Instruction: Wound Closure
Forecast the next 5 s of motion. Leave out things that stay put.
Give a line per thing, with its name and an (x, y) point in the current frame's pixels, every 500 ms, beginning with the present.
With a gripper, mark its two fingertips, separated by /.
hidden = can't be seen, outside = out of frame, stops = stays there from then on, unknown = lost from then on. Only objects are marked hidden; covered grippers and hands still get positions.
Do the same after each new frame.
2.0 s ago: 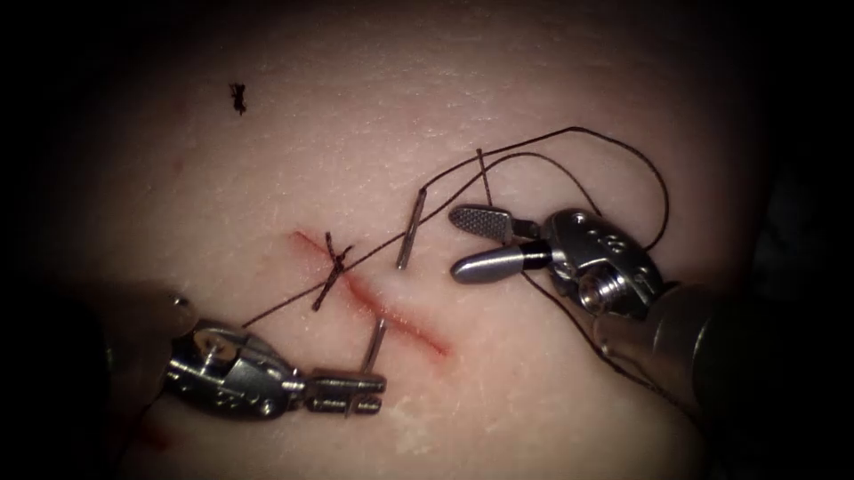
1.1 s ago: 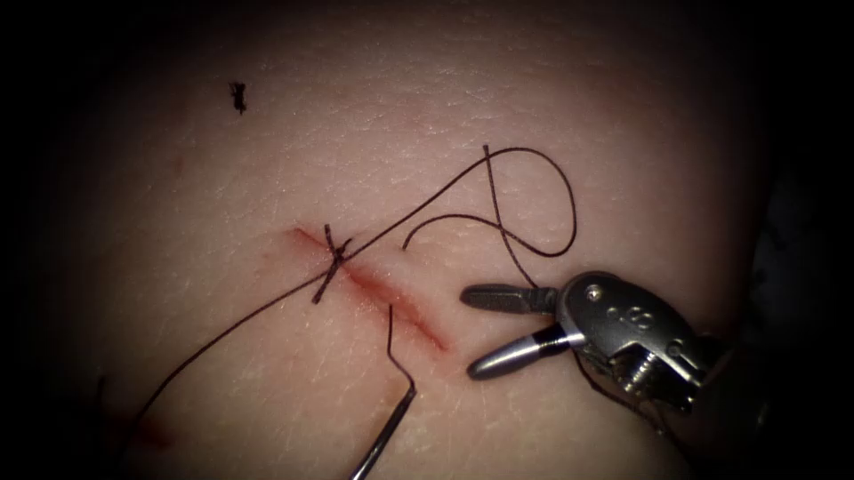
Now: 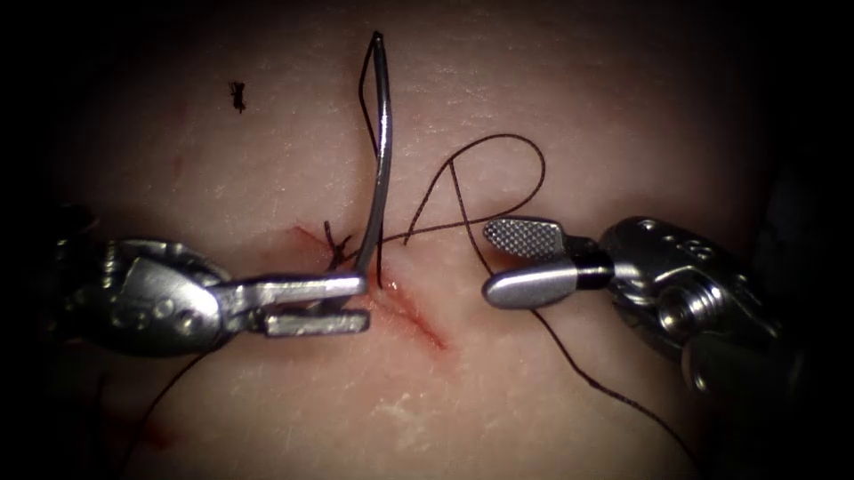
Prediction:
curved metal suture needle: (374, 187) (420, 243) (423, 253) (429, 258) (433, 264) (431, 279) (424, 299) (420, 309) (417, 317) (415, 317) (405, 289)
black suture thread: (411, 260) (416, 269) (416, 269) (416, 270) (416, 272) (416, 277) (416, 284) (415, 283) (414, 279) (411, 277) (405, 277)
left gripper: (366, 283)/(368, 320) (438, 351)/(440, 381) (451, 351)/(454, 380) (457, 357)/(459, 386) (450, 346)/(456, 398) (414, 324)/(419, 374) (364, 305)/(363, 325) (368, 302)/(366, 312) (387, 302)/(383, 310) (396, 300)/(392, 305) (383, 277)/(378, 283)
right gripper: (484, 229)/(483, 289) (463, 223)/(456, 263) (430, 215)/(422, 248) (418, 210)/(404, 242) (407, 213)/(396, 234) (401, 217)/(394, 233) (398, 218)/(391, 240) (399, 222)/(392, 244) (400, 226)/(393, 248) (400, 225)/(394, 249) (400, 196)/(393, 222)

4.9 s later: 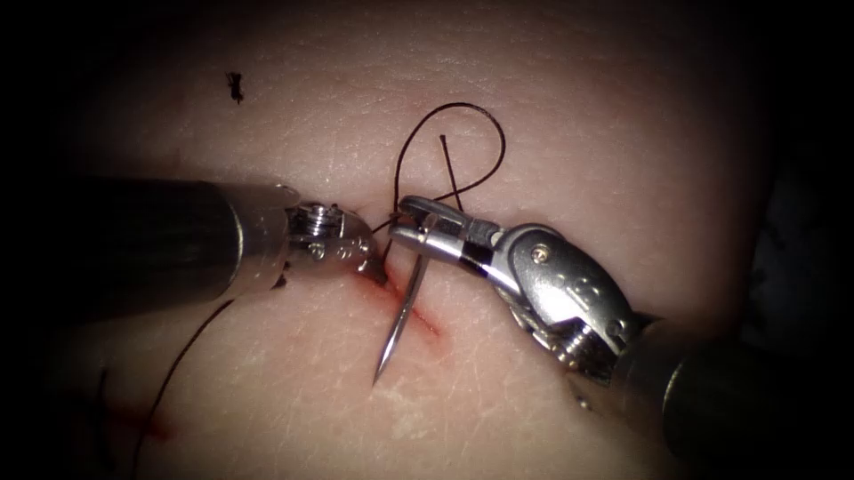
curved metal suture needle: (404, 296) (407, 261) (391, 211) (376, 233) (360, 253) (357, 255) (367, 253) (367, 249) (368, 246) (374, 246) (380, 245)
black suture thread: (406, 277) (400, 273) (398, 271) (395, 274) (391, 276) (384, 278) (378, 279) (373, 282) stops
left gripper: (390, 281)/(384, 287) (358, 261)/(352, 268) (351, 267)/(346, 273) (344, 276)/(337, 284) (335, 285)/(326, 296) (322, 303)/(315, 316) (326, 321)/(320, 335) (323, 332)/(318, 348) (315, 339)/(310, 355) (311, 343)/(306, 359) (306, 347)/(302, 363)
right gripper: (399, 204)/(392, 229) (406, 165)/(395, 192) (404, 125)/(387, 152) (385, 151)/(368, 176) (364, 179)/(349, 203) (362, 194)/(345, 217) (370, 193)/(353, 217) (371, 188)/(353, 212) (374, 183)/(356, 207) (378, 182)/(361, 206) (382, 182)/(367, 206)

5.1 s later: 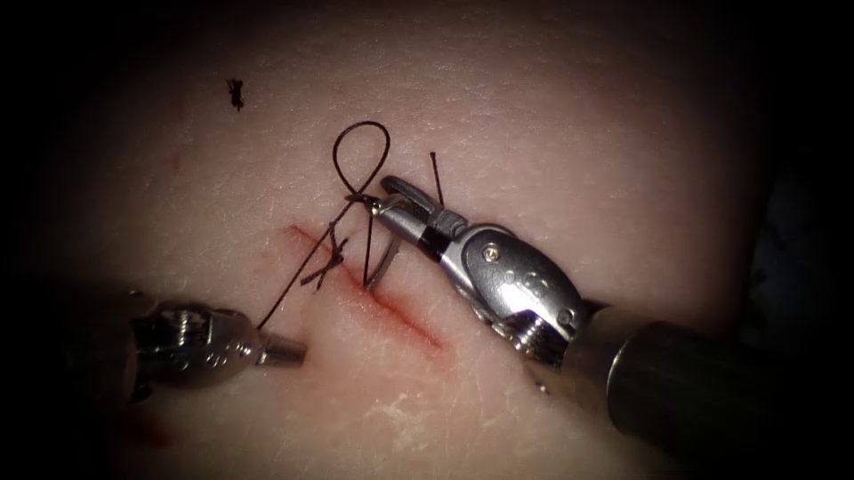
curved metal suture needle: (382, 245) (385, 239) (387, 234) (388, 229) (390, 224) (379, 239) (368, 254) (358, 269) (358, 268) (354, 271) (316, 340)
black suture thread: (374, 285) (374, 283) (371, 281) (368, 279) (364, 277) (361, 280) (358, 284) (355, 287) (355, 287) (353, 288) (352, 299)
left gripper: (306, 348)/(302, 364) (307, 349)/(303, 366) (306, 352)/(303, 368) (305, 354)/(302, 370) (304, 357)/(302, 372) (298, 361)/(295, 376) (291, 365)/(288, 379) (284, 369)/(282, 383) (284, 371)/(282, 385) (285, 374)/(282, 388) (292, 367)/(289, 381)
right gripper: (383, 181)/(368, 205) (386, 170)/(369, 192) (385, 171)/(369, 190) (383, 174)/(368, 190) (380, 177)/(367, 191) (368, 191)/(355, 206) (356, 204)/(344, 221) (344, 217)/(332, 236) (342, 219)/(331, 237) (338, 228)/(328, 242) (304, 295)/(295, 303)

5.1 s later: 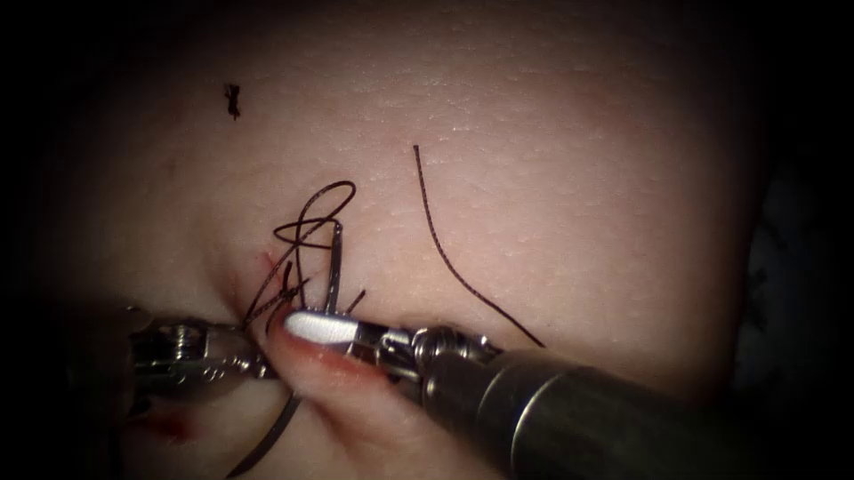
curved metal suture needle: (304, 363) (323, 363) (352, 323) (357, 323) (370, 313) (365, 318) (359, 314) (337, 341) (287, 433) (207, 440) (168, 365)
black suture thread: (352, 303) (352, 303) (376, 269) (382, 269) (392, 267) (390, 267) (384, 269) (379, 271) (380, 275) (360, 277) (354, 280)
left gripper: (294, 364)/(291, 379) (299, 352)/(296, 368) (296, 333)/(294, 349) (304, 327)/(285, 379) (332, 354)/(300, 398) (346, 366)/(309, 407) (352, 366)/(327, 395) (331, 397)/(314, 413) (274, 478)/(251, 478) outside (113, 429)/(104, 451)
right gripper: (294, 316)/(284, 323) (280, 257)/(278, 280) (410, 176)/(412, 201) (417, 180)/(420, 233) (461, 169)/(464, 222) (460, 178)/(463, 232) (453, 205)/(455, 260) (451, 227)/(454, 286) (450, 252)/(456, 315) (396, 316)/(396, 401) (348, 287)/(335, 373)

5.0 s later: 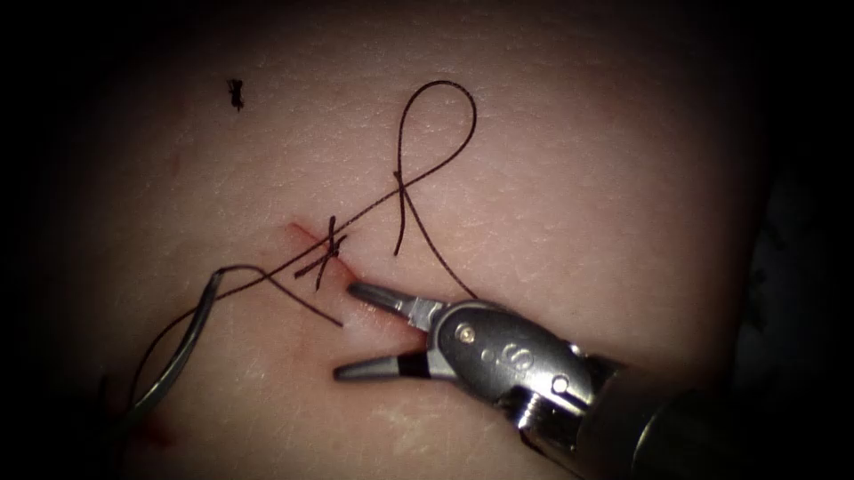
curved metal suture needle: (168, 365) (166, 330) (164, 295) (140, 257) (83, 216) (68, 196) (73, 190) (78, 190) (91, 199) (96, 200) (72, 172)
black suture thread: (354, 280) (346, 293) (338, 306) (329, 308) (317, 296) (312, 291) (312, 291) (316, 289) (326, 286) (332, 282) (325, 273)
left gripper: (113, 429)/(104, 451) (103, 395)/(98, 420) (92, 362)/(92, 389) (85, 341)/(88, 371) outside outside outside outside outside (59, 272)/(67, 304) outside
right gripper: (348, 287)/(335, 373) (328, 335)/(320, 393) (308, 383)/(304, 412) (310, 399)/(307, 429) (344, 365)/(337, 441) (351, 314)/(339, 398) (338, 309)/(329, 355) (323, 352)/(320, 369) (310, 405)/(307, 431) (320, 431)/(315, 476) (389, 356)/(379, 447)

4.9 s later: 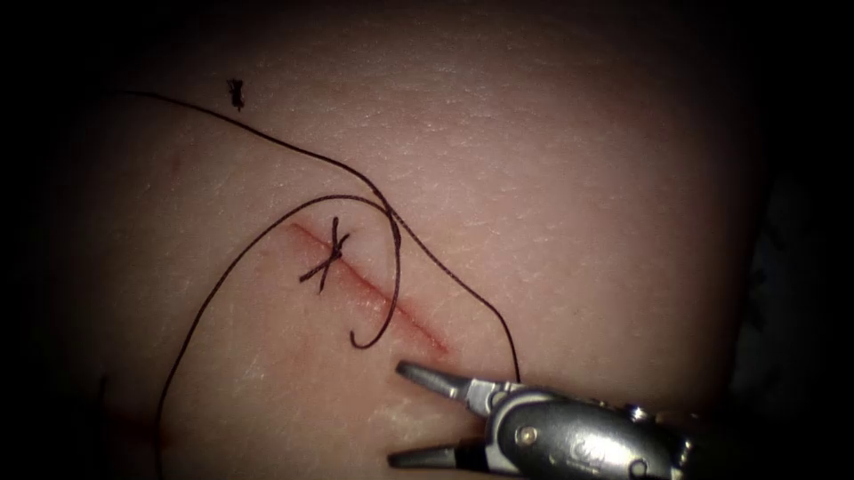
curved metal suture needle: (73, 173) (68, 168) (74, 187) (97, 245) (77, 269) (63, 291) stops
black suture thread: (326, 273) (323, 271) (325, 283) (333, 321) (328, 328) stops
left gripper: outside outside outside (53, 317)/(62, 349) (29, 344)/(37, 375) outside outside outside outside outside outside
right gripper: (398, 367)/(388, 460) (353, 314)/(343, 397) (351, 356)/(348, 369) outside outside (384, 476)/(382, 478) stops

